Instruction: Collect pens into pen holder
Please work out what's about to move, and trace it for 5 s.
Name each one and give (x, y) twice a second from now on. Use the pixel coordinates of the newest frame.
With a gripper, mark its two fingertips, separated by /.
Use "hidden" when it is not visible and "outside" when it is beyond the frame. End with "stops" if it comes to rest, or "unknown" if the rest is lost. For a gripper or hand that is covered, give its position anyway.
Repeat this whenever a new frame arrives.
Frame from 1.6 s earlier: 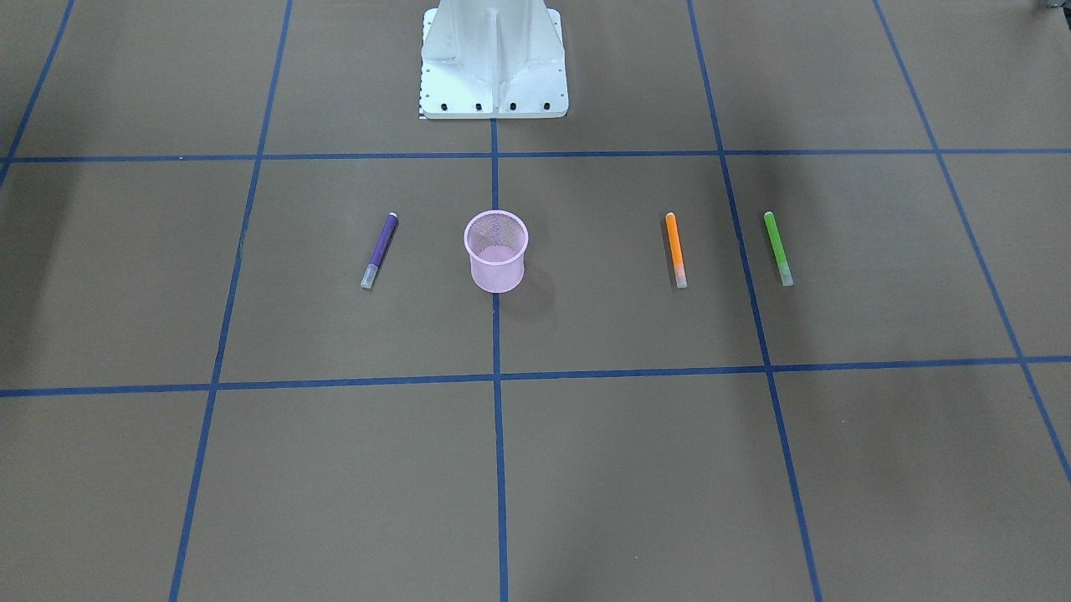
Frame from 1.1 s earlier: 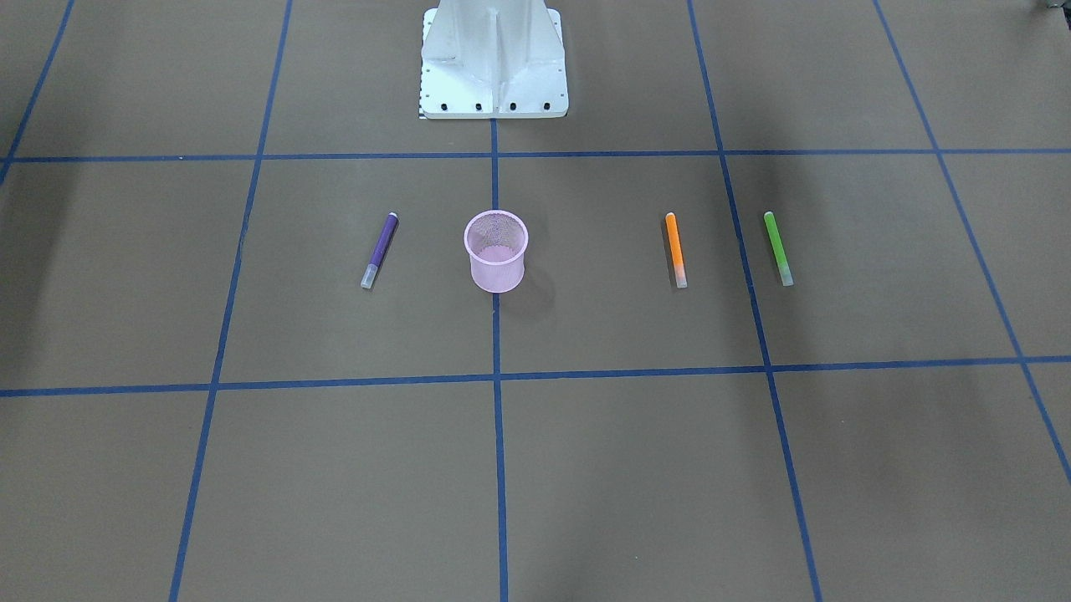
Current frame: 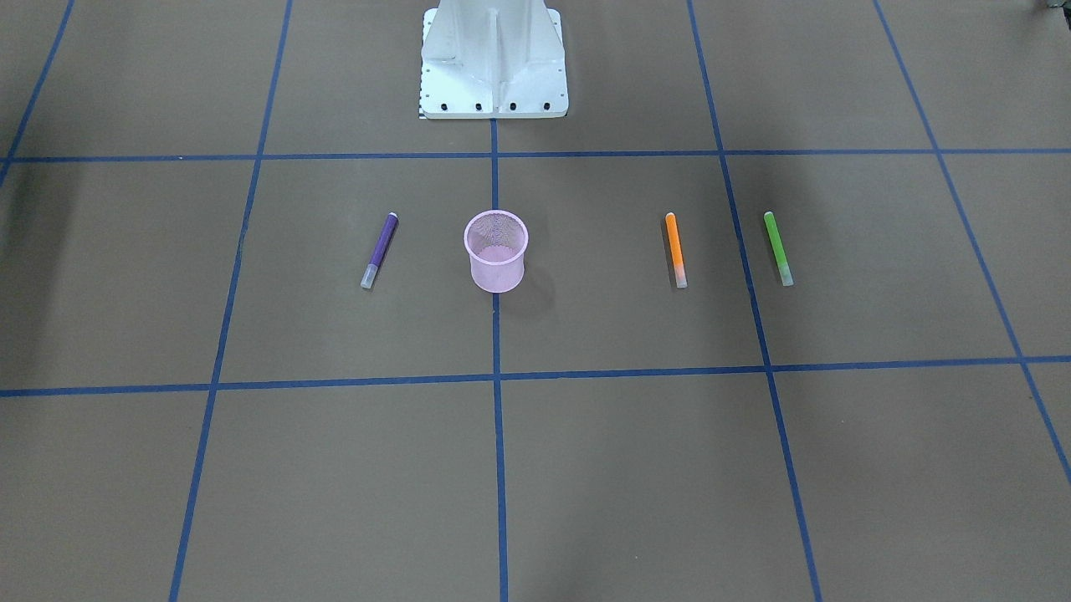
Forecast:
yellow pen: hidden hidden hidden hidden hidden hidden hidden hidden (132, 323) (225, 297) (392, 252)
robot's right gripper: outside outside outside outside outside outside outside outside (36, 340)/(21, 345) (264, 335)/(251, 342) (440, 279)/(427, 286)

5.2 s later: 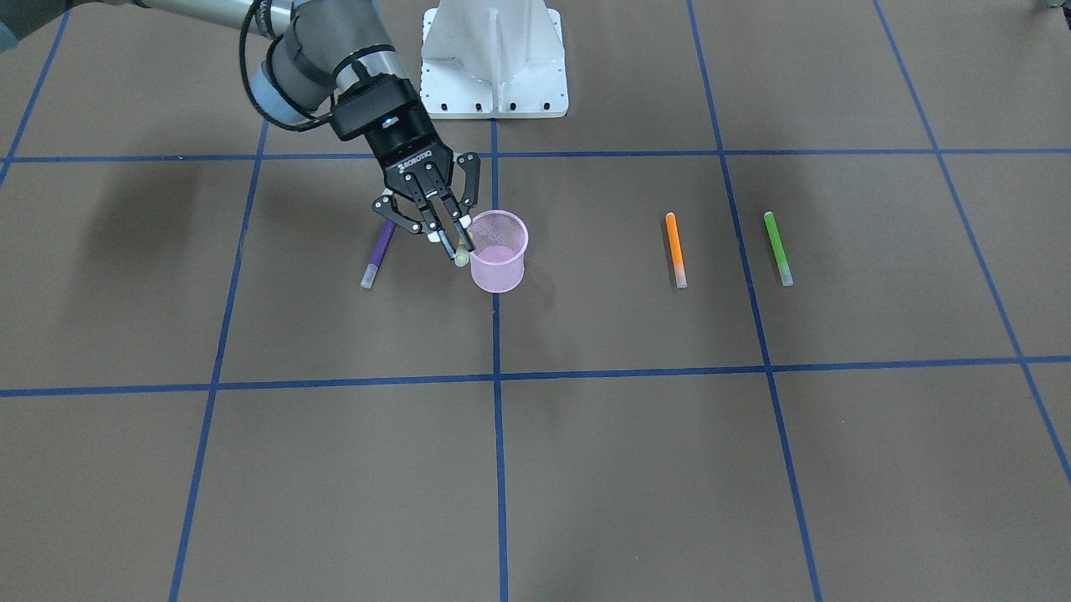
yellow pen: (450, 236) (467, 243) (485, 251) (497, 256) stops
robot's left gripper: outside outside outside outside (1041, 303)/(970, 276) (906, 299)/(847, 284) (832, 288)/(779, 282) (814, 284)/(776, 282) (813, 279)/(784, 277) (801, 274)/(774, 273) (790, 273)/(779, 273)
robot's right gripper: (469, 258)/(457, 264) (495, 233)/(482, 237) (509, 227)/(474, 239) (524, 223)/(459, 249) (463, 289)/(393, 312) (332, 329)/(254, 342) (192, 330)/(105, 346) (169, 325)/(80, 344) stops

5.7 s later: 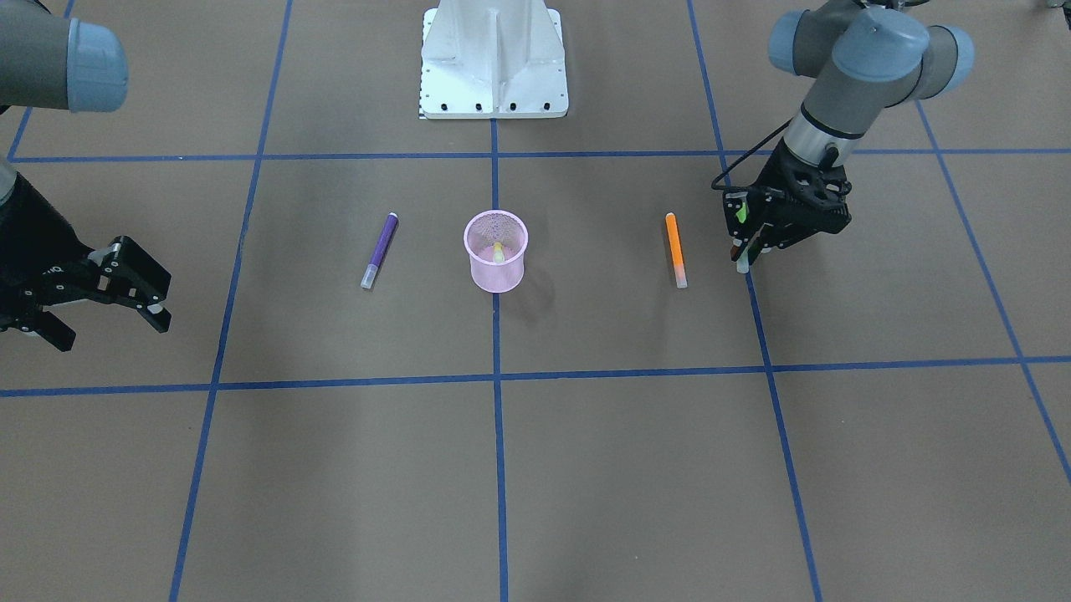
green pen: (743, 234) (636, 210) (558, 186) (524, 183) (511, 197) (502, 223) (494, 256) stops
robot's left gripper: (746, 261)/(736, 258) (639, 246)/(629, 240) (532, 198)/(521, 190) (499, 212)/(489, 204) (490, 226)/(480, 219) (491, 232)/(478, 222) (504, 234)/(466, 204) (545, 229)/(498, 201) (693, 239)/(626, 215) (819, 240)/(743, 215) (829, 230)/(752, 204)
robot's right gripper: (166, 327)/(77, 344) (167, 327)/(78, 344) (166, 327)/(77, 345) (166, 328)/(77, 345) (166, 328)/(77, 345) (166, 328)/(77, 345) (171, 327)/(83, 343) (228, 310)/(149, 311) (288, 286)/(218, 279) (342, 272)/(282, 260) (371, 263)/(318, 248)

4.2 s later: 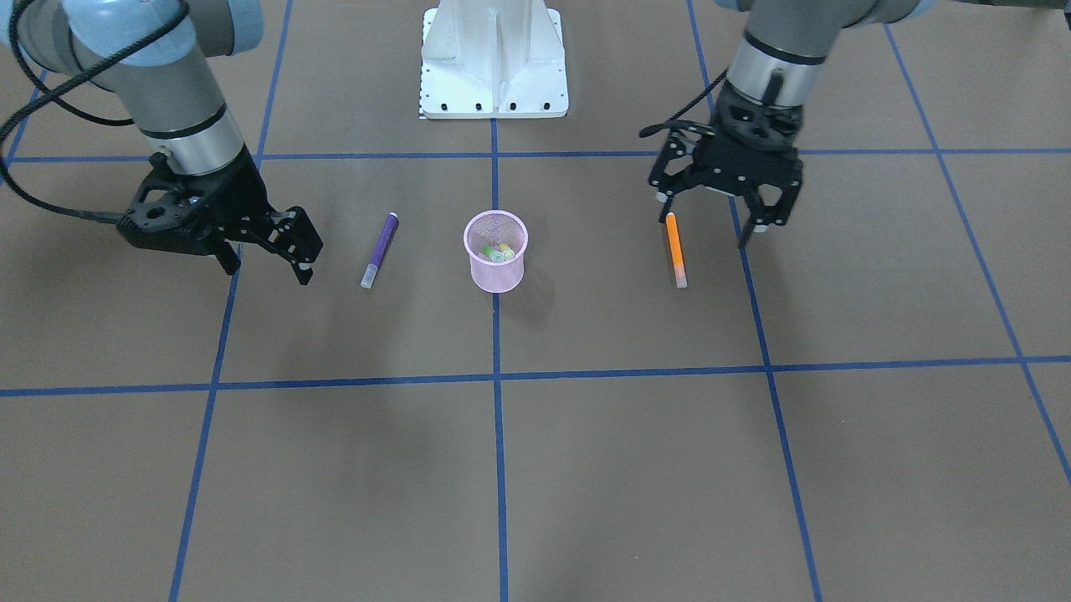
purple pen: (380, 249) (378, 249) (376, 249) (374, 249) (369, 249) (386, 255) (405, 261) (425, 264) (449, 251) (472, 239) (486, 236)
robot's left gripper: (765, 244)/(692, 220) (829, 236)/(753, 210) (828, 227)/(751, 200) (827, 221)/(749, 194) (827, 220)/(750, 192) (825, 222)/(748, 195) (823, 231)/(748, 205) (823, 248)/(749, 223) (822, 261)/(749, 237) stops
robot's right gripper: (316, 279)/(250, 270) (358, 266)/(301, 253) (380, 263)/(331, 249) (381, 261)/(354, 255) (375, 260)/(362, 257) (370, 265)/(360, 264) (391, 280)/(380, 279) (437, 271)/(425, 270) (470, 256)/(458, 256) (481, 249)/(464, 249) (506, 237)/(442, 238)

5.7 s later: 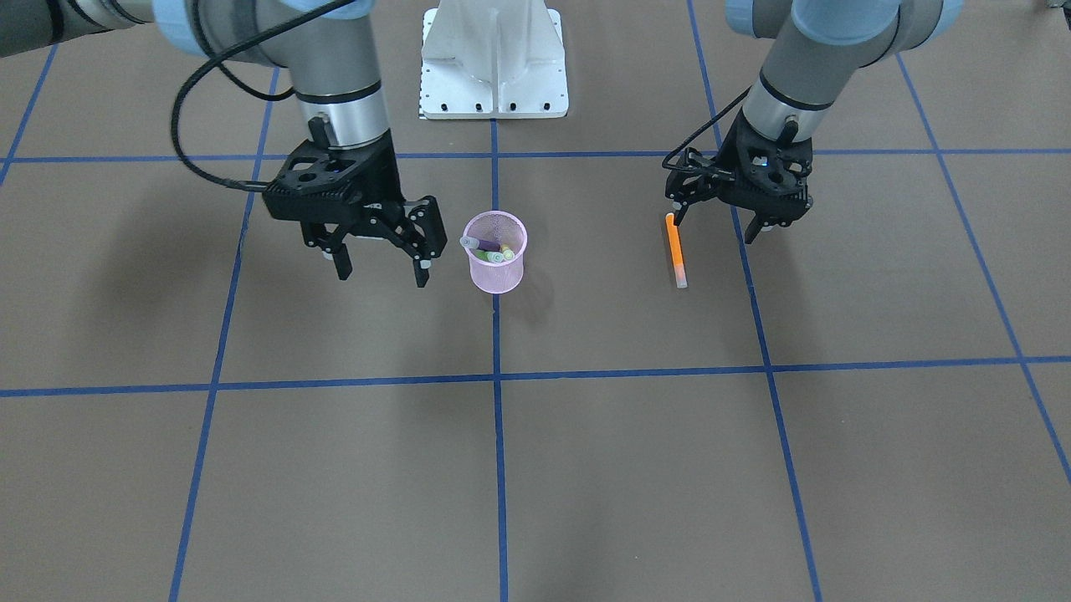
orange pen: (676, 249) (676, 249) (676, 249) (676, 249) (676, 249) (676, 249) (676, 249) (667, 242) (646, 225) (603, 221) (555, 220)
robot's left gripper: (745, 238)/(680, 221) (717, 231)/(656, 222) (703, 238)/(646, 232) (697, 257)/(646, 252) (692, 267)/(659, 264) (693, 271)/(666, 269) (693, 273)/(669, 271) (685, 272)/(675, 271) (661, 251)/(651, 249) (585, 229)/(575, 223) (521, 228)/(511, 219)
robot's right gripper: (422, 285)/(351, 278) (279, 306)/(196, 306) (164, 306)/(75, 317) (118, 306)/(27, 319) (114, 304)/(23, 318) (113, 304)/(22, 318) stops

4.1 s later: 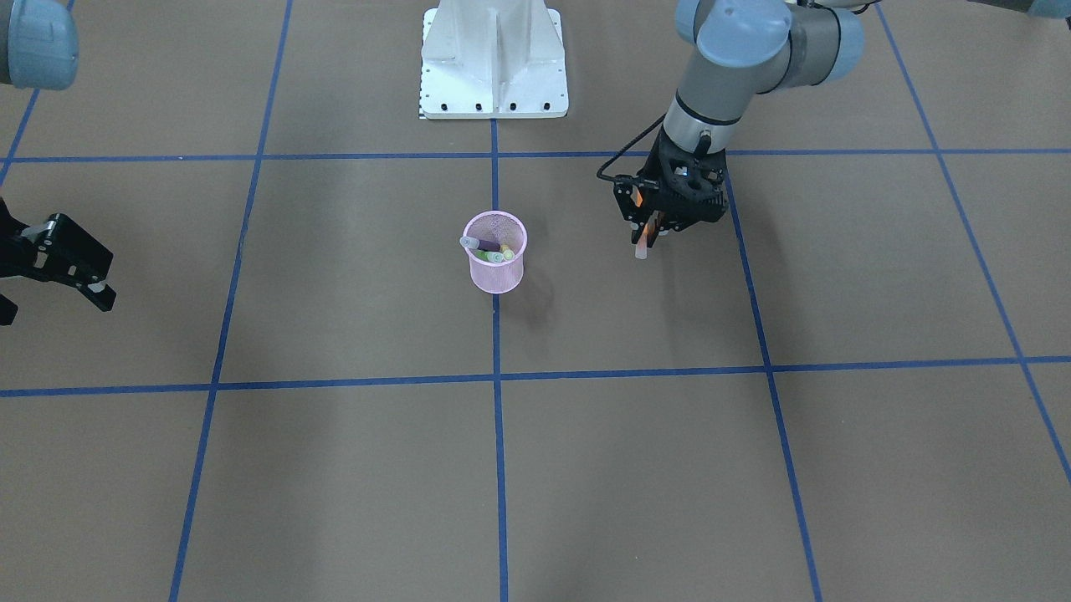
orange pen: (643, 222) (595, 221) (547, 220) (510, 223) (500, 236) (492, 247) stops
robot's left gripper: (650, 244)/(639, 242) (575, 231)/(564, 224) (515, 228)/(506, 219) (502, 234)/(493, 224) (497, 230)/(487, 219) (524, 243)/(479, 191) (622, 291)/(573, 249) (820, 330)/(763, 295) (1001, 319)/(935, 289) outside outside
robot's right gripper: (111, 305)/(19, 318) (109, 306)/(18, 319) (105, 306)/(13, 319) (99, 307)/(7, 320) (99, 308)/(6, 321) (91, 310)/outside (4, 327)/outside outside outside outside outside

